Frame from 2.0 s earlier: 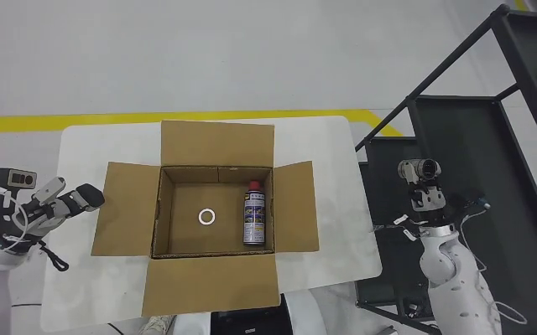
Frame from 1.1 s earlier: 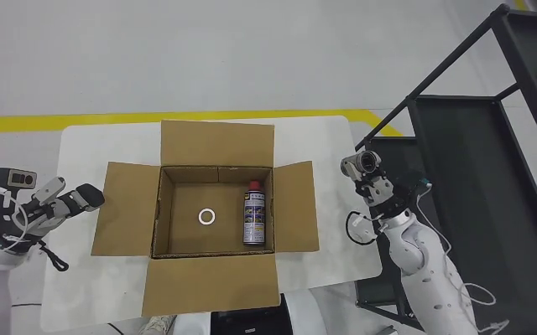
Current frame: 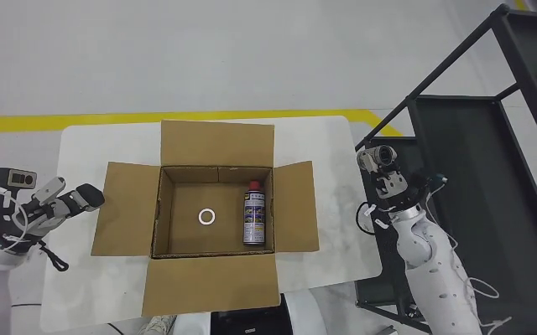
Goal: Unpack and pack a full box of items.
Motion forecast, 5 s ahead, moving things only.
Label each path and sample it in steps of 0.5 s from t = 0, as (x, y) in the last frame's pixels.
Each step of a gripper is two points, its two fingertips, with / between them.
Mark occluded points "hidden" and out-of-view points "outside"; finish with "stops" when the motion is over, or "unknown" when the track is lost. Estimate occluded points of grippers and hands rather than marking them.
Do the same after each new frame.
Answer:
metal cylinder: (378, 157) (412, 154) (435, 153) (381, 160) (341, 172) (308, 185) (271, 198) (258, 201) (234, 199) (203, 196) (204, 199)
robot's right gripper: (364, 153)/(377, 147) (400, 150)/(412, 143) (421, 147)/(435, 142) (362, 156)/(374, 150) (342, 162)/(353, 155) (320, 180)/(330, 164) (250, 213)/(260, 194) (239, 215)/(249, 197) (219, 215)/(229, 196) (191, 208)/(200, 191) (198, 207)/(206, 190)

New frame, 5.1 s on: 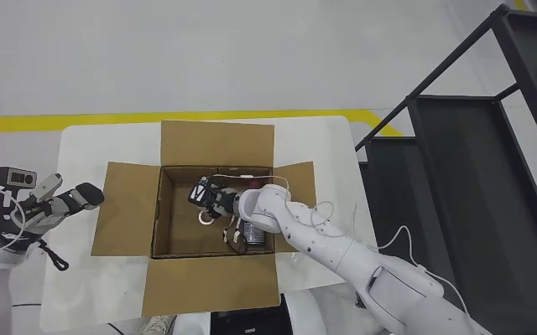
metal cylinder: (204, 199) (206, 199) (207, 207) (206, 218) (206, 227) stops
white tape ring: (206, 217) (206, 217) (206, 219) (206, 233) (206, 245) stops
robot's left gripper: (102, 187)/(55, 177) (102, 187)/(55, 177) (102, 187)/(55, 177) (102, 187)/(55, 177) (102, 187)/(55, 177) (89, 187)/(33, 180) (37, 186)/outside (40, 191)/(1, 167) (39, 191)/(1, 167) (77, 179)/(47, 156) (105, 173)/(96, 151)
robot's right gripper: (199, 207)/(207, 191) (202, 207)/(209, 190) (198, 221)/(216, 179) (193, 230)/(209, 184) (197, 247)/(206, 187) (242, 253)/(248, 187) (303, 230)/(310, 180) (316, 217)/(322, 180) (316, 218)/(322, 180) (320, 216)/(325, 182) (324, 214)/(327, 184)

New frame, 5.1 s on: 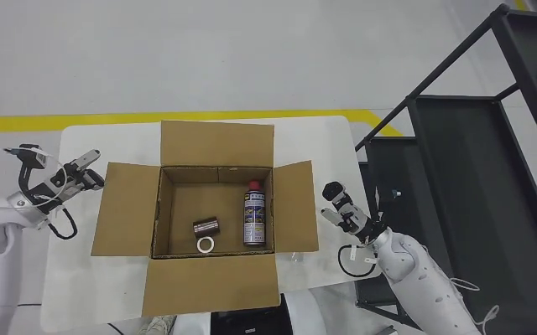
robot's left gripper: (105, 173)/(96, 151) (126, 182)/(121, 159) (144, 177)/(126, 165) (180, 187)/(166, 180) (194, 183)/(191, 170) (192, 185)/(190, 171) (191, 189)/(192, 175) (187, 181)/(176, 167) (144, 171)/(100, 156) (123, 171)/(71, 157) (121, 172)/(67, 157)
robot's right gripper: (323, 214)/(327, 185) (318, 217)/(320, 189) (296, 244)/(290, 203) (283, 250)/(276, 214) (271, 267)/(266, 225) (251, 276)/(252, 231) (246, 270)/(250, 228) (251, 276)/(248, 230) (289, 259)/(280, 217) (302, 277)/(298, 246) (287, 308)/(282, 272)

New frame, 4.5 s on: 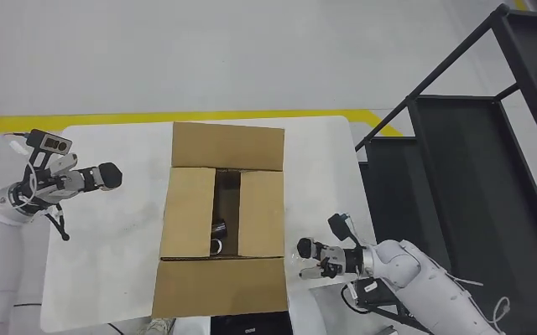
robot's left gripper: (123, 171)/(71, 157) (121, 172)/(67, 157) (119, 170)/(66, 155) (121, 163)/(71, 144) (129, 150)/(92, 130) (129, 148)/(96, 127) (149, 138)/(133, 118) (176, 129)/(169, 111) (186, 125)/(168, 109) (193, 172)/(182, 162) (195, 199)/(198, 193)
robot's right gripper: (302, 277)/(298, 246) (287, 308)/(282, 272) (298, 308)/(273, 267) (292, 274)/(272, 238) (274, 256)/(265, 226) (270, 261)/(262, 229) (271, 263)/(262, 230) (274, 262)/(264, 229) (273, 265)/(264, 232) (274, 262)/(265, 229) (275, 247)/(267, 216)

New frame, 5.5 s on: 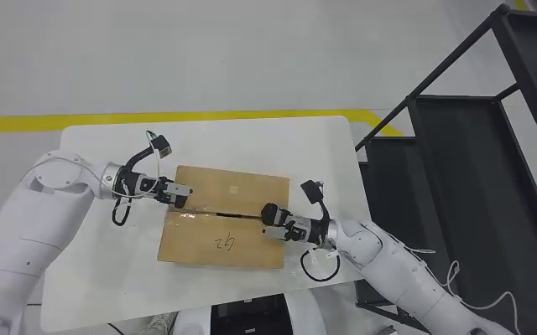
clear tape strip: (297, 257) (297, 257) (297, 257) (297, 257) (297, 257) (297, 257) (297, 257) (298, 260) (303, 254) (306, 251) (306, 250)
robot's left gripper: (191, 198)/(190, 190) (184, 208)/(188, 201) stops
robot's right gripper: (266, 233)/(263, 211) (265, 233)/(262, 210) (290, 233)/(279, 208) (318, 232)/(321, 219) (298, 254)/(312, 241) (299, 262)/(310, 247) (299, 262)/(310, 246) (304, 280)/(307, 275) (298, 267)/(304, 277) (305, 266)/(308, 276) (320, 273)/(313, 275)

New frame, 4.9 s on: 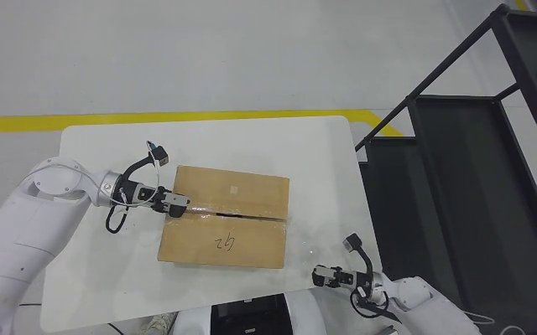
clear tape strip: (306, 250) (305, 247) (305, 234) (298, 235) (292, 240) stops
robot's right gripper: (317, 270)/(313, 275) (333, 268)/(319, 267) (354, 262)/(329, 247) (338, 253)/(325, 250) (308, 243)/(310, 251) (292, 246)/(304, 248) (301, 267)/(311, 246) (292, 272)/(316, 236) (285, 269)/(315, 234) (282, 267)/(313, 233) (278, 263)/(306, 235)

